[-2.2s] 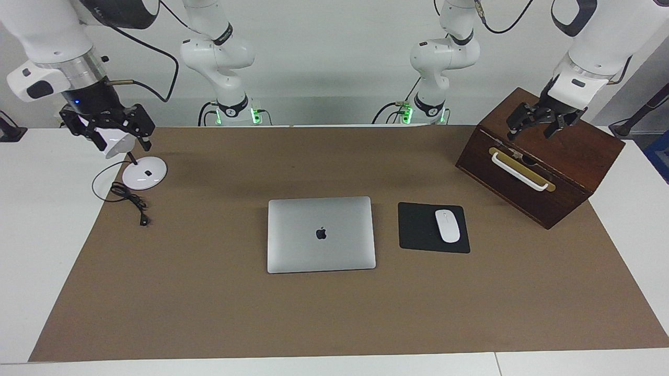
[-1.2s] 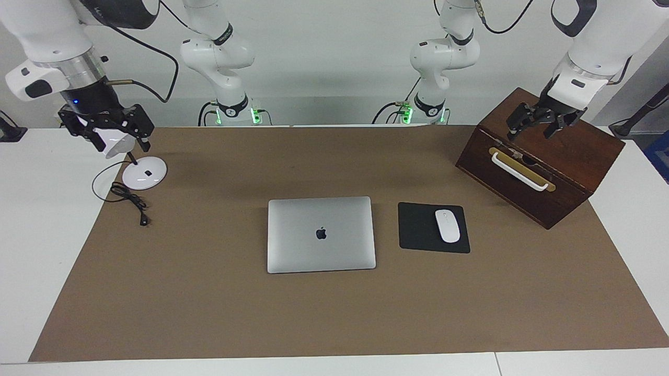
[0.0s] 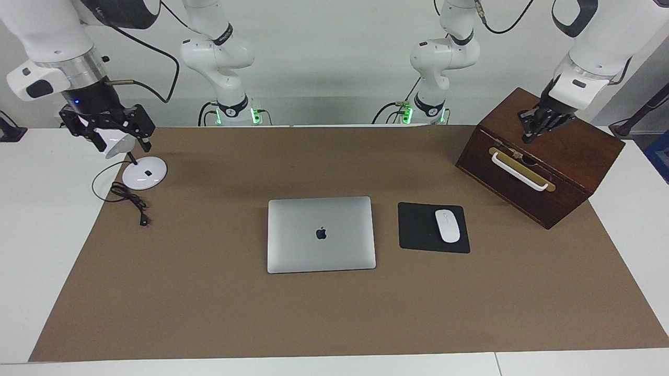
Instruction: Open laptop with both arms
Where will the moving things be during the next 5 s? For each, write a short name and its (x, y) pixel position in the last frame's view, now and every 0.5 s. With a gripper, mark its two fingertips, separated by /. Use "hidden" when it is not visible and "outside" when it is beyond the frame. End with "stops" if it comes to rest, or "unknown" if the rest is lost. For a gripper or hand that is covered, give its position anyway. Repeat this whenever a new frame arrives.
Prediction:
robot's left gripper: (527, 140)/(527, 140) (524, 148)/(525, 148) (491, 174)/(492, 174) (453, 180)/(453, 180) (426, 185)/(426, 185) (407, 191)/(407, 192) (391, 197)/(392, 197) (382, 198)/(382, 198) (376, 199)/(377, 199) (373, 204)/(373, 205) (370, 209)/(371, 210)
robot's right gripper: (105, 149)/(146, 149) (125, 150)/(165, 153) (163, 148)/(200, 154) (224, 162)/(254, 173) (277, 181)/(294, 194) (301, 217)/(310, 224) (303, 246)/(309, 252) (301, 255)/(308, 262) (288, 262)/(294, 269) (332, 242)/(338, 248) (325, 216)/(328, 223)

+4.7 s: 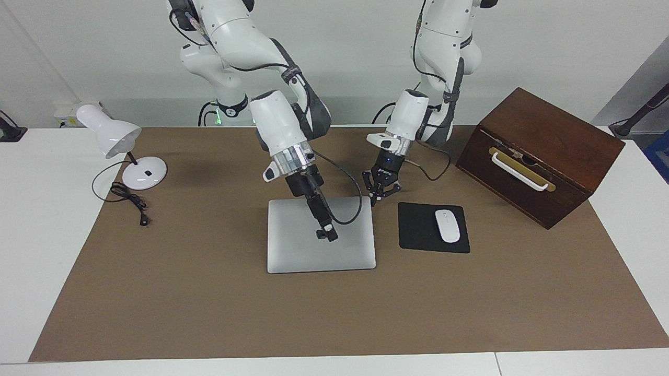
robot's right gripper: (329, 232)/(334, 239) (334, 198)/(338, 205) (334, 191)/(337, 197) (332, 182)/(335, 189) (328, 181)/(330, 188) (326, 182)/(328, 188) (325, 182)/(327, 188) (325, 182)/(327, 189) (324, 182)/(326, 189) (324, 183)/(326, 189) (321, 189)/(324, 195)

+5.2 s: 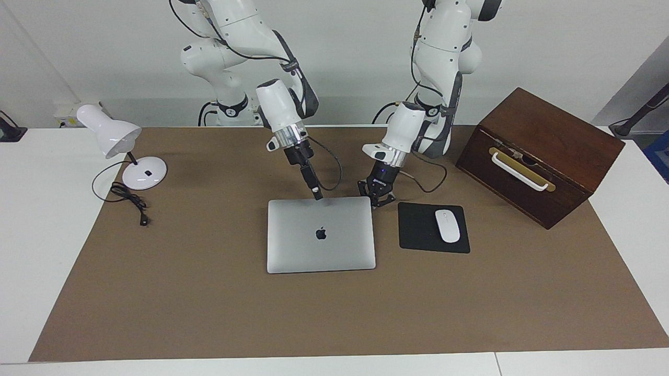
robot's right gripper: (318, 193)/(320, 199) (317, 198)/(319, 205) (317, 199)/(319, 206) (320, 198)/(322, 205) (320, 198)/(323, 205) (319, 202)/(322, 209) (322, 207)/(324, 214) (324, 214)/(327, 224) (324, 217)/(328, 229) (322, 228)/(326, 242) (314, 239)/(317, 256)

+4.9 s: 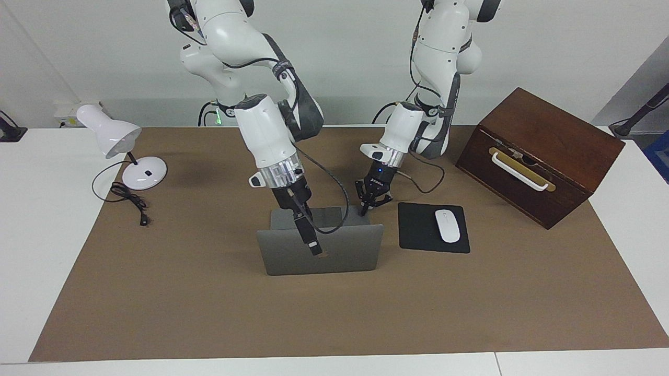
robot's left gripper: (363, 216)/(364, 216) (363, 216)/(364, 216) (363, 216)/(364, 216) (363, 216)/(364, 216) (363, 216)/(363, 216) (358, 217)/(358, 217) (360, 217)/(361, 217) (373, 214)/(373, 214) (383, 214)/(383, 214) (400, 216)/(401, 216) (444, 216)/(445, 216)
robot's right gripper: (314, 236)/(318, 253) (314, 246)/(318, 264) (311, 248)/(315, 266) (308, 246)/(312, 265) (290, 219)/(295, 240) (240, 183)/(248, 204) (177, 138)/(191, 151) (113, 136)/(153, 140) (95, 156)/(140, 158) (93, 180)/(133, 182) (78, 182)/(118, 185)

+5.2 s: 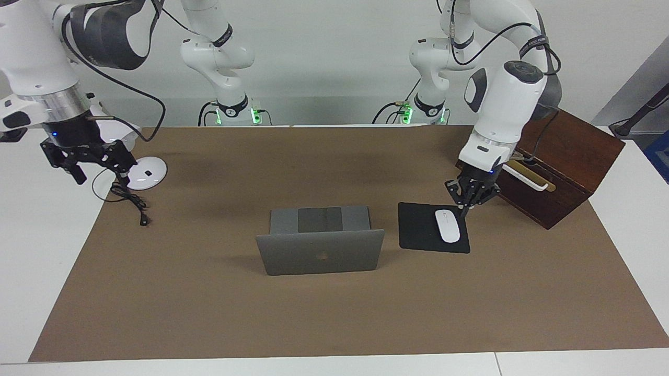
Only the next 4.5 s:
robot's left gripper: (462, 214)/(463, 214) (509, 184)/(509, 184) (517, 154)/(528, 153) (514, 132)/(551, 130) stops
robot's right gripper: (84, 182)/(125, 184) (93, 181)/(135, 181) (98, 176)/(139, 177) (115, 178)/(153, 178) (109, 151)/(150, 150) stops

